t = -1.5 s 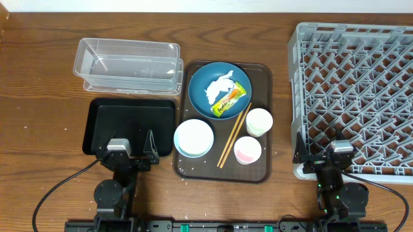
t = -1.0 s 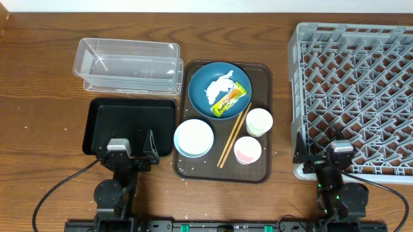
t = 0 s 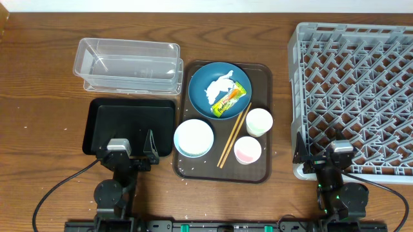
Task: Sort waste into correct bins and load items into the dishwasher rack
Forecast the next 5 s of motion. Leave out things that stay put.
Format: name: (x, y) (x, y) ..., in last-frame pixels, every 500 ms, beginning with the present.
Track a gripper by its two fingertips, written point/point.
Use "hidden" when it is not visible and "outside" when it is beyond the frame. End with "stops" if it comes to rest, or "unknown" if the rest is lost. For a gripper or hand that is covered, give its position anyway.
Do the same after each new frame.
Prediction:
crumpled white napkin: (219, 87) (219, 87) (219, 87) (219, 87) (219, 87) (221, 86) (212, 63) (170, 48) hidden (162, 73) (162, 73)
robot's left gripper: (118, 132)/(151, 132) (121, 133)/(152, 132) (123, 123)/(155, 119) (126, 104)/(159, 101) (181, 56)/(208, 66) (211, 82)/(228, 92) (214, 79)/(214, 79) (156, 57)/(167, 59) (184, 61)/(202, 69) (218, 92)/(233, 101) (221, 95)/(222, 96)
robot's right gripper: (299, 132)/(335, 130) (304, 129)/(338, 129) (308, 102)/(343, 105) (304, 97)/(339, 100) stops

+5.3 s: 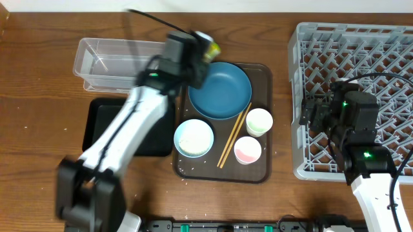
yellow-green snack wrapper: (206, 56) (148, 60) (146, 64) (145, 67) stops
light blue bowl: (194, 138) (194, 138) (194, 138) (194, 138) (193, 132) (185, 125) (158, 118) (143, 122) (138, 120) (134, 116) (138, 114)
white rice: (194, 137) (194, 137) (194, 137) (194, 137) (193, 132) (185, 125) (155, 124) (132, 140) stops
robot's left gripper: (198, 63)/(199, 63) (140, 60)/(153, 61) (157, 81)/(174, 83) (204, 127)/(219, 133) (214, 142)/(215, 142) (206, 128)/(207, 128) (173, 114)/(174, 114) (145, 114)/(145, 114) (135, 109)/(134, 109) (133, 106)/(133, 106) (136, 105)/(135, 105)

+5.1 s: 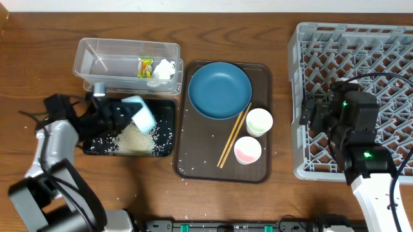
light blue bowl: (139, 114) (179, 126) (197, 133) (200, 135) stops
pale pink cup: (247, 150) (247, 150) (247, 150) (247, 150) (245, 130) (243, 97) (240, 63) (253, 75) (263, 88) (263, 89) (260, 90)
robot's left gripper: (142, 106)/(141, 106) (203, 129)/(203, 129) (212, 137)/(221, 142) (220, 112)/(234, 120) (240, 142)/(246, 146) (225, 116)/(225, 116) (229, 64)/(229, 64) (250, 90)/(250, 90) (253, 94)/(253, 94) (253, 96)/(253, 96) (250, 98)/(252, 94)
robot's right gripper: (304, 100)/(338, 103) (304, 100)/(338, 103) (304, 100)/(338, 103) (304, 100)/(339, 103) (304, 100)/(339, 103) (307, 99)/(342, 103) (264, 101)/(286, 84) (258, 96)/(274, 69) (258, 97)/(268, 74) (257, 99)/(267, 76) (258, 99)/(265, 81)

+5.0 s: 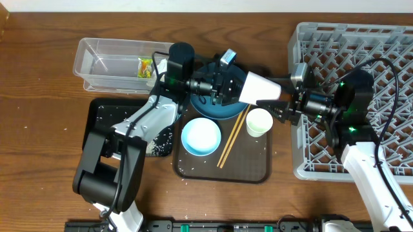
pale pink cup: (260, 90) (274, 79) (306, 71) (361, 73) (404, 97) hidden hidden (412, 128) hidden hidden hidden
pale green cup: (259, 122) (259, 122) (259, 122) (259, 122) (259, 122) (259, 122) (259, 122) (259, 122) (259, 122) (258, 123) (232, 89)
robot's left gripper: (250, 98)/(252, 94) (232, 83)/(233, 81) (221, 87)/(226, 82) (184, 96)/(194, 95) (157, 103)/(169, 102) (156, 103)/(168, 102) (153, 103)/(170, 101) (155, 103)/(173, 102) (198, 90)/(215, 93) (243, 117)/(256, 122) (234, 101)/(234, 101)
robot's right gripper: (258, 99)/(265, 81) (266, 87)/(277, 77) (294, 79)/(310, 76) (362, 76)/(383, 82) outside outside outside (412, 84)/outside (340, 58)/(369, 69) (330, 60)/(360, 68) (333, 65)/(363, 73)

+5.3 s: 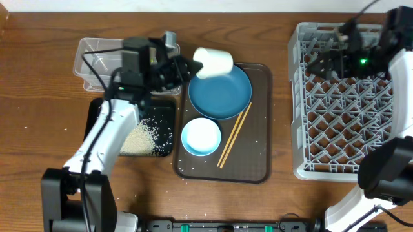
pale green cup: (213, 63) (216, 65) (219, 68) (229, 67) (267, 54) (306, 41) (385, 69) (408, 101) (404, 101) (403, 104) (403, 108)
robot's left gripper: (202, 65)/(202, 65) (209, 72)/(209, 72) (210, 74)/(210, 74) (210, 75)/(210, 74) (207, 78)/(211, 73) (179, 92)/(194, 89) (154, 92)/(173, 89) (152, 93)/(172, 90) (151, 93)/(173, 91) (151, 96)/(173, 93) (151, 97)/(173, 94)
robot's right gripper: (306, 69)/(328, 67) (240, 89)/(246, 67) (229, 87)/(230, 64) (228, 81)/(229, 60) (231, 77)/(233, 63) (318, 52)/(335, 49) outside (412, 99)/outside (405, 82)/outside (356, 53)/(370, 58) (265, 62)/(278, 60)

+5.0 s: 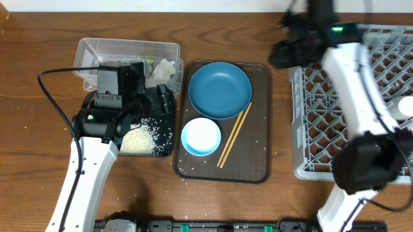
dark blue plate: (220, 90) (221, 90) (240, 72) (328, 18) (391, 27) hidden hidden hidden (395, 72) (377, 76) (363, 79)
robot's right gripper: (265, 62)/(278, 60) (250, 84)/(252, 83) (261, 73)/(261, 73) outside outside outside outside outside (408, 57)/outside (368, 41)/(398, 41) (286, 56)/(309, 50)

